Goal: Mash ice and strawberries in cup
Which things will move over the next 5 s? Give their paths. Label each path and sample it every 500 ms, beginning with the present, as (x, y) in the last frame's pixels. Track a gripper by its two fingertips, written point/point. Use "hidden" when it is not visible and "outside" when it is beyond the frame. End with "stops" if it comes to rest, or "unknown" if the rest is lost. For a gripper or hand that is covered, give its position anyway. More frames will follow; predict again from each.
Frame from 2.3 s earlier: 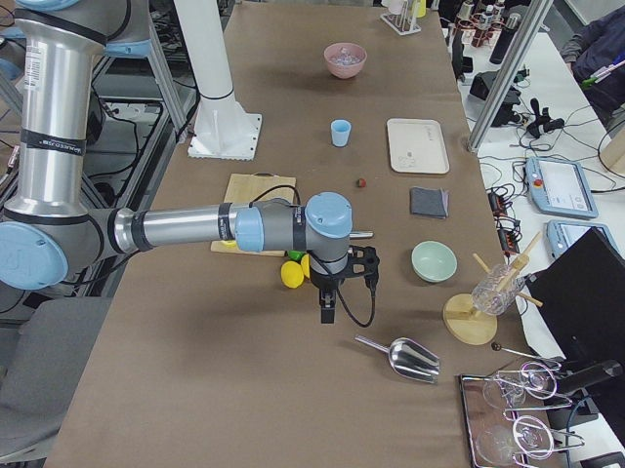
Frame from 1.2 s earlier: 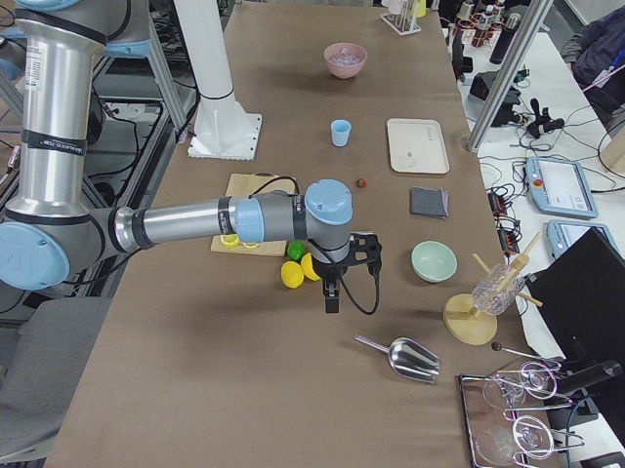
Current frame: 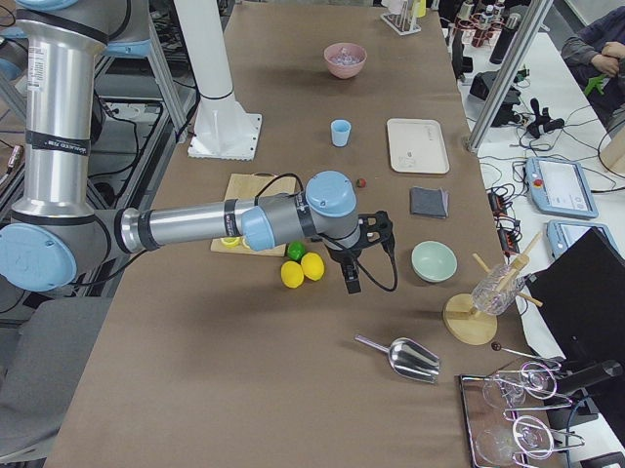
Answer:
robot's left gripper: outside (360, 2)/(353, 10) (353, 25)/(347, 31) (350, 44)/(345, 50) (346, 57)/(341, 63) (344, 60)/(340, 67) stops
robot's right gripper: (348, 255)/(355, 288) (348, 254)/(355, 286) (344, 256)/(350, 289) (340, 259)/(346, 292) stops

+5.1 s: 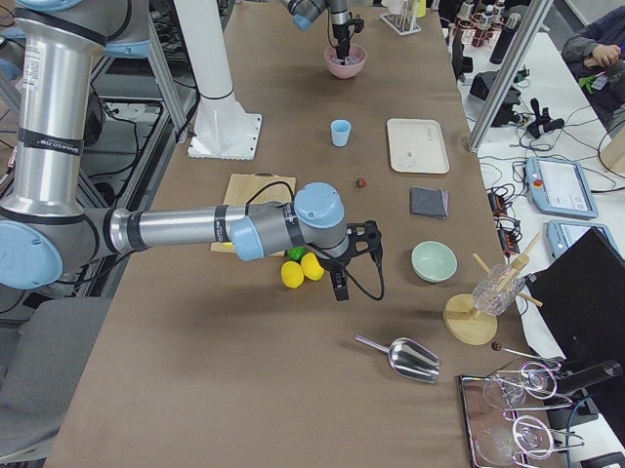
clear ice cube: (344, 61) (344, 62) (346, 60) (348, 58) (350, 56) (355, 63) (358, 75) (352, 95) (348, 109) stops
robot's left gripper: (344, 64)/(340, 71) (344, 67)/(341, 71) (343, 66)/(341, 69) (345, 62)/(342, 65) (349, 60)/(346, 63) (359, 61)/(356, 62) (357, 82)/(356, 82) (350, 107)/(349, 108) (348, 110)/(349, 110) (355, 103)/(356, 102) (349, 111)/(350, 110)

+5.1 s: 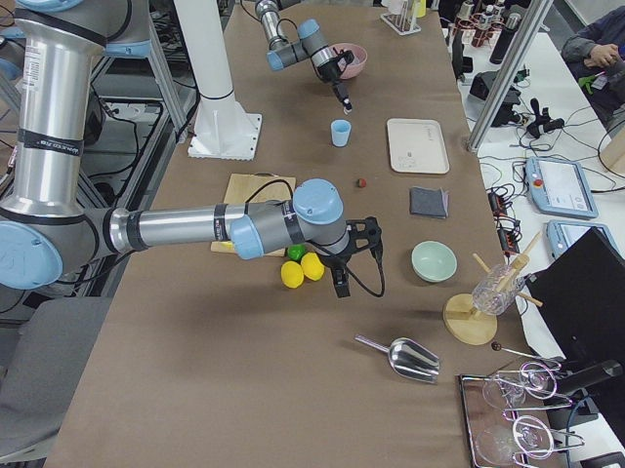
robot's left gripper: (347, 113)/(349, 112) (345, 117)/(346, 117) (343, 115)/(345, 114) (342, 112)/(344, 111) (339, 86)/(339, 92) (345, 59)/(339, 69) (348, 50)/(340, 60) (350, 56)/(344, 66) (349, 60)/(344, 66) stops

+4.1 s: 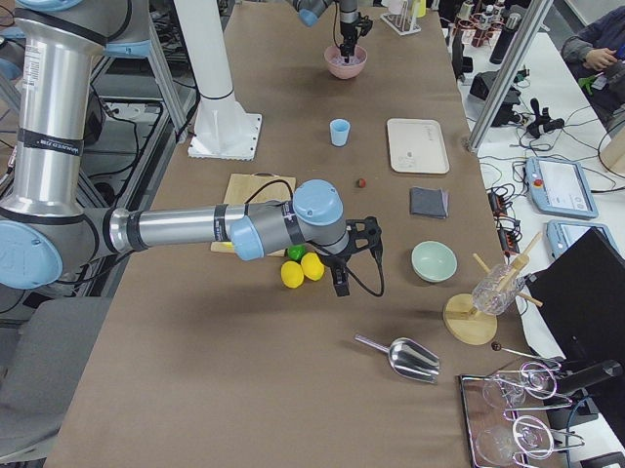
clear ice cube: (348, 61) (348, 61) (348, 61) (350, 59) (352, 55) (356, 61) (357, 71) (351, 95) (347, 112) hidden hidden
robot's left gripper: (349, 60)/(344, 66) (348, 61)/(344, 66) (348, 61)/(344, 67) (348, 62)/(344, 67) (350, 60)/(348, 62) (357, 52)/(355, 54) (355, 77)/(355, 78) (347, 106)/(348, 107) (342, 117)/(342, 118) (336, 118)/(337, 121) (335, 108)/(334, 113)

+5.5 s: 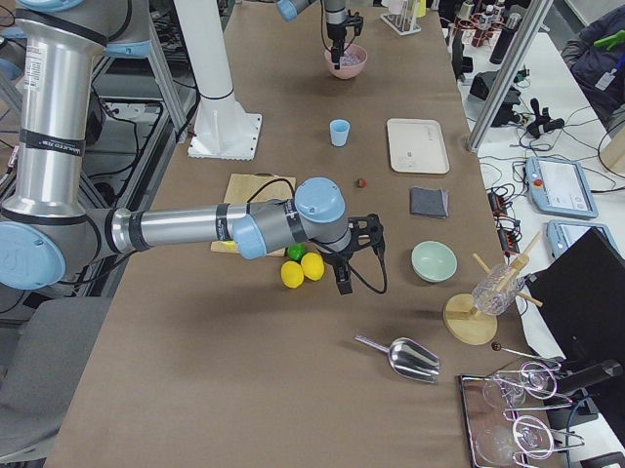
red strawberry: (361, 182) (361, 182) (361, 182) hidden hidden (361, 182) (361, 182) (361, 182) (362, 174) (363, 167) (360, 156)
robot's left gripper: (339, 61)/(335, 73) (346, 25)/(340, 37) outside/(348, 9) outside/(338, 0) outside/(335, 1) outside/(333, 1) outside/(331, 1) outside/(327, 3) (329, 0)/(325, 7) stops
robot's right gripper: (342, 255)/(348, 287) (342, 256)/(347, 288) (342, 255)/(347, 288) (349, 240)/(353, 271) (362, 201)/(364, 226) (357, 179)/(357, 198) (361, 169)/(361, 187) (359, 171)/(359, 188) (359, 176)/(359, 187) (360, 177)/(360, 182) (359, 146)/(360, 151)

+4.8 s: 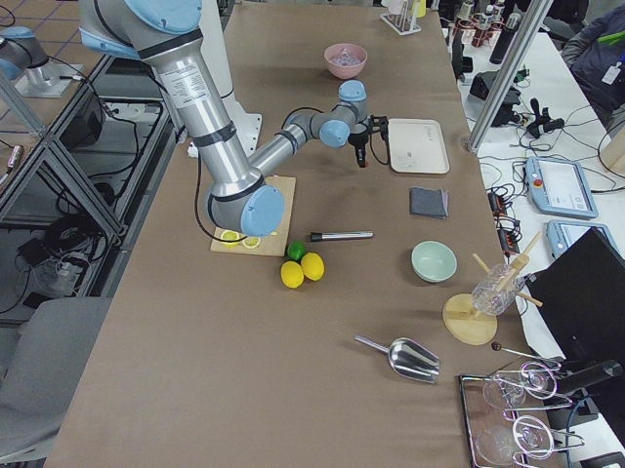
red strawberry: (363, 163) (354, 145) (345, 127) hidden hidden hidden hidden hidden hidden hidden hidden
robot's right gripper: (362, 161)/(362, 167) (352, 118)/(352, 124) (342, 113)/(343, 118) (337, 110)/(338, 122) (338, 108)/(339, 125) (351, 124)/(350, 142) (361, 157)/(365, 175) (366, 184)/(370, 203) (362, 215)/(365, 234) (357, 224)/(360, 244) (354, 224)/(356, 243)

